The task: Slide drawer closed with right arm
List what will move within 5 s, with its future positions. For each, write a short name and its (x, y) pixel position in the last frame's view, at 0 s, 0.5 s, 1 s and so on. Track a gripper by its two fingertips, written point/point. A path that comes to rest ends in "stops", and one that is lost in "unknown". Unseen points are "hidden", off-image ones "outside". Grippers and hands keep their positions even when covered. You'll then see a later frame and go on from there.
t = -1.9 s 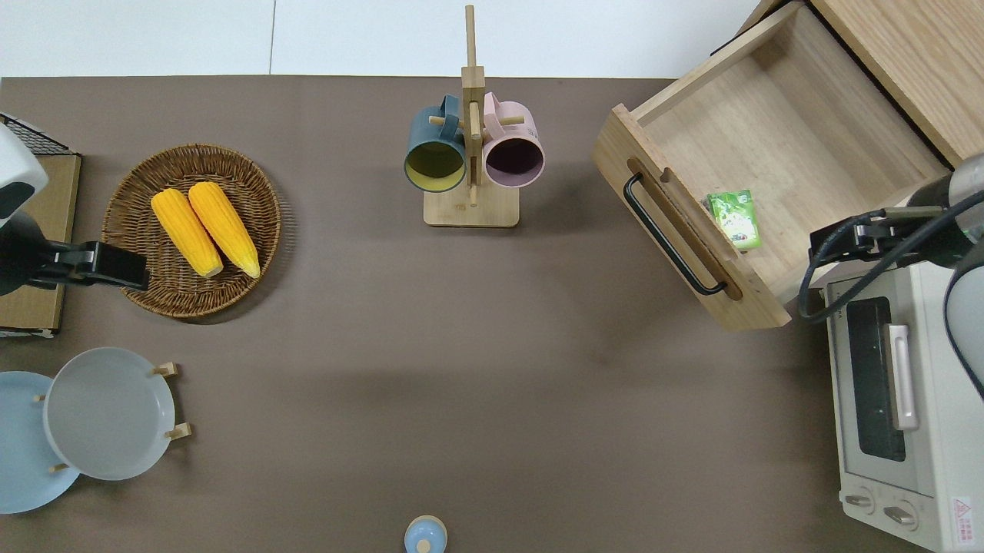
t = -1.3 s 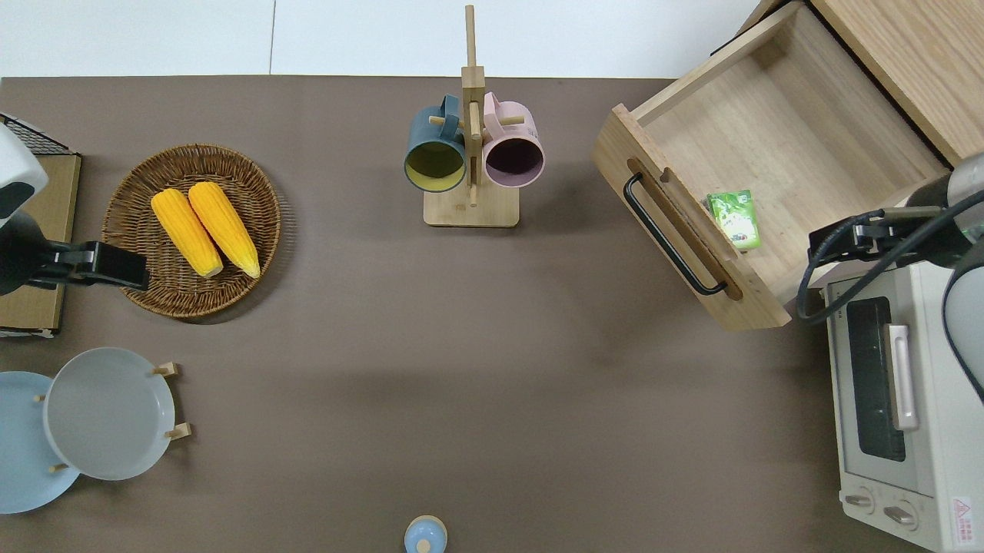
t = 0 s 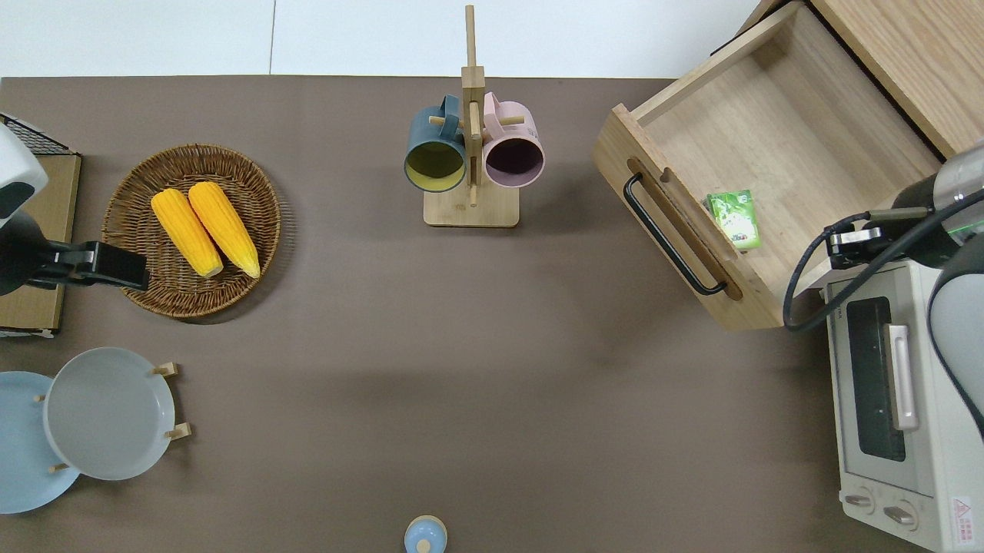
wooden drawer with black handle: (761, 172) (761, 172) (761, 172) (761, 172) (761, 172) (761, 172) (761, 172) (761, 172) (769, 166) (815, 135) (849, 111)
right gripper: (827, 237)/(830, 260) (829, 245)/(833, 269) (788, 255)/(791, 279) (660, 264)/(664, 286) (624, 251)/(634, 271) (633, 236)/(648, 254) (645, 224)/(660, 242) (661, 211)/(676, 229) (680, 197)/(695, 216) (729, 167)/(745, 185) (765, 145)/(781, 163)

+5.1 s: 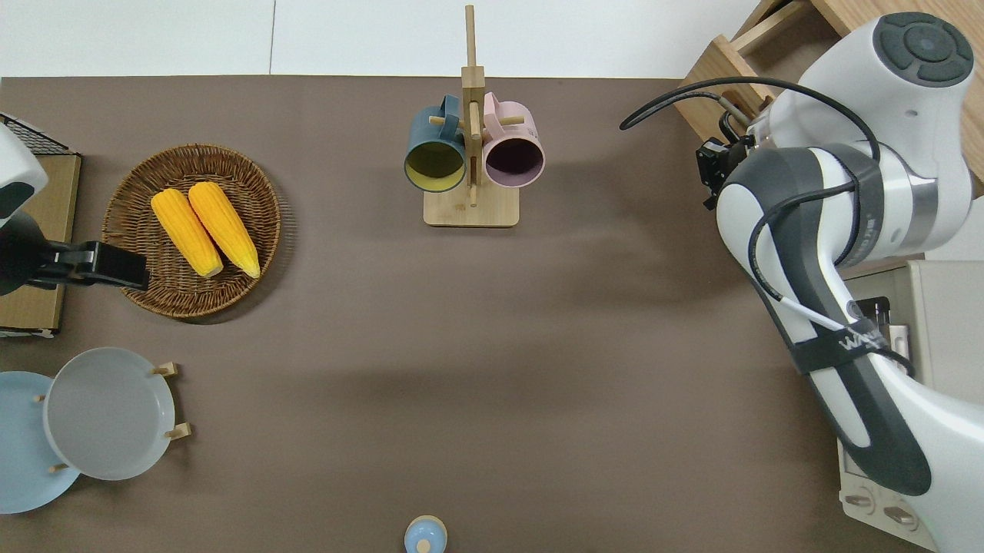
wooden drawer with black handle: (856, 106) (880, 89) (899, 76) (913, 66) (924, 57) stops
right gripper: (773, 140)/(789, 158) (800, 124)/(816, 143) (821, 114)/(836, 132) (838, 107)/(853, 125) (852, 102)/(867, 120) (853, 103)/(868, 121) (828, 117)/(843, 136) (774, 139)/(789, 157) (756, 168)/(769, 194) (768, 198)/(779, 224) (789, 227)/(797, 252)

